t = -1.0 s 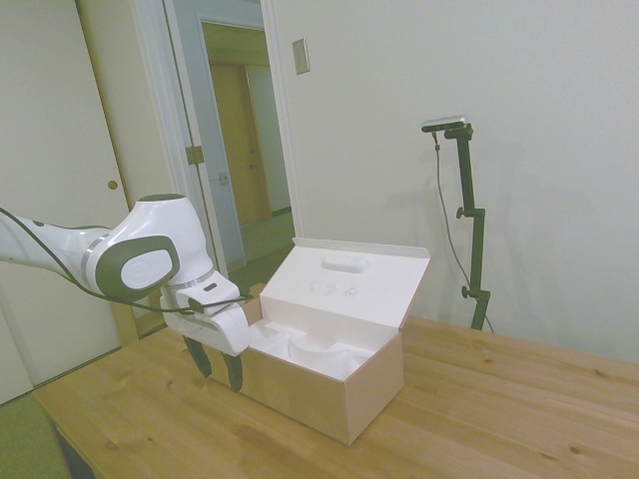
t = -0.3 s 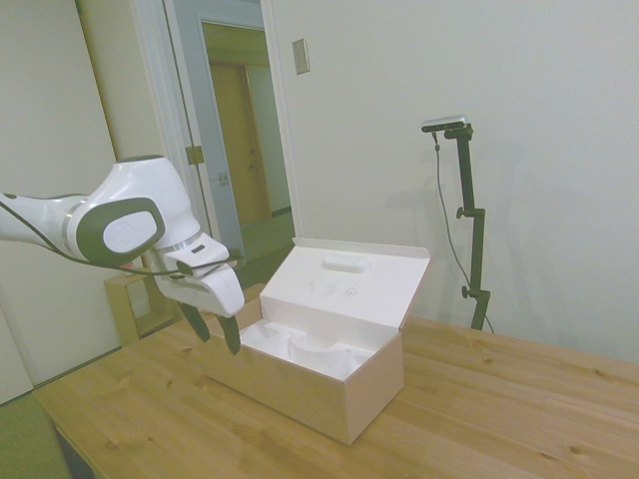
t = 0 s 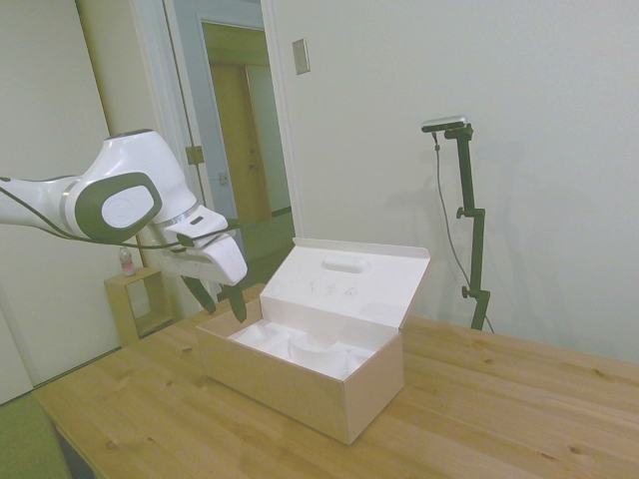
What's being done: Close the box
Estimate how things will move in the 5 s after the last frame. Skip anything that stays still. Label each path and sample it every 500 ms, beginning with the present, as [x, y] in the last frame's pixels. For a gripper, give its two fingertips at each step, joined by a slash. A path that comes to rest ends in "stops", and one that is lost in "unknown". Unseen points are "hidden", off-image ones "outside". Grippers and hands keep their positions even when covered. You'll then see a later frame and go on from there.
gripper: [241, 317]/[215, 310] [274, 279]/[246, 276] [312, 245]/[284, 247] [321, 216]/[292, 220] [336, 207]/[308, 212] [348, 210]/[322, 214] [362, 221]/[336, 225] [362, 239]/[336, 243] [353, 241]/[328, 242] [346, 235]/[321, 232] [343, 253]/[319, 247]

